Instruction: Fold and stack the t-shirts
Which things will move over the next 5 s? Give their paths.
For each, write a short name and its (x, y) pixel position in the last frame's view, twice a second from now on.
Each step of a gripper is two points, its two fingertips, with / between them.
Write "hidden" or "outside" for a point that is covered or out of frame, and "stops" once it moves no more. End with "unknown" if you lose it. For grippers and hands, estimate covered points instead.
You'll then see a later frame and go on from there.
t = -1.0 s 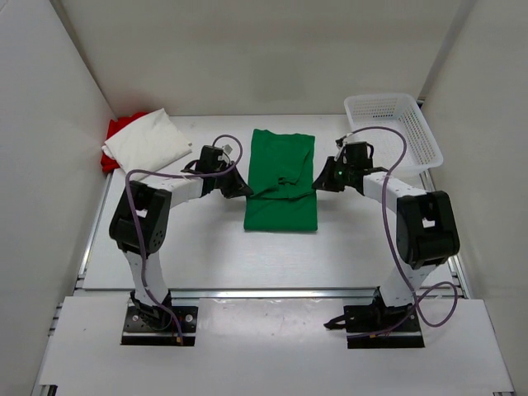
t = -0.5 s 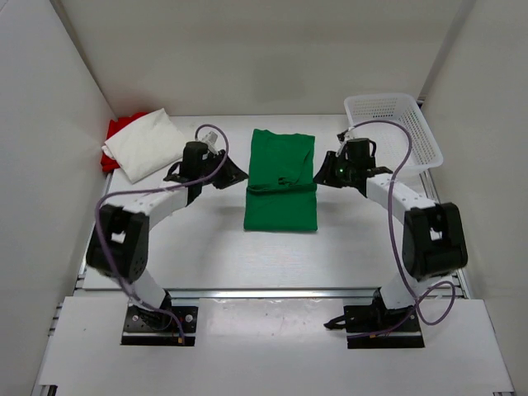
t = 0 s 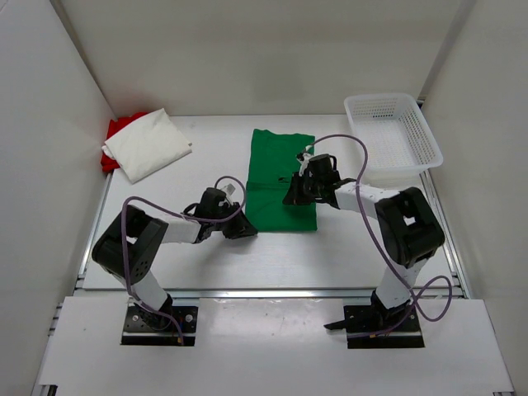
green t-shirt: (281, 182) (281, 182) (281, 182) (281, 182) (281, 186) (276, 215) (280, 197) (281, 186) (281, 183) (272, 163) (200, 110)
robot's left gripper: (254, 233)/(258, 231) (250, 234)/(254, 232) (241, 233)/(249, 227) (243, 230)/(249, 227) (246, 229)/(246, 229) (231, 264)/(232, 264) (243, 180)/(244, 180) (231, 168)/(242, 160) (240, 191)/(255, 182) (272, 168)/(272, 168) (146, 124)/(160, 107)
robot's right gripper: (283, 201)/(283, 201) (299, 215)/(299, 215) (310, 234)/(311, 234) (311, 230)/(315, 231) (311, 233)/(311, 233) (308, 273)/(308, 273) (321, 186)/(321, 186) (311, 155)/(317, 158) (301, 196)/(310, 198) (311, 221)/(319, 222) (312, 230)/(321, 231)

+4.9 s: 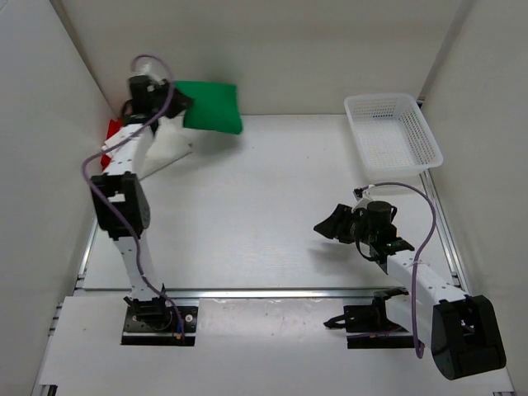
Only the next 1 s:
green t-shirt: (210, 106) (163, 126) (162, 126)
robot's left gripper: (189, 103)/(194, 99) (153, 184)/(164, 163) (228, 232)/(247, 226)
robot's right gripper: (315, 228)/(323, 230) (304, 242)/(323, 244) (287, 245)/(308, 239)

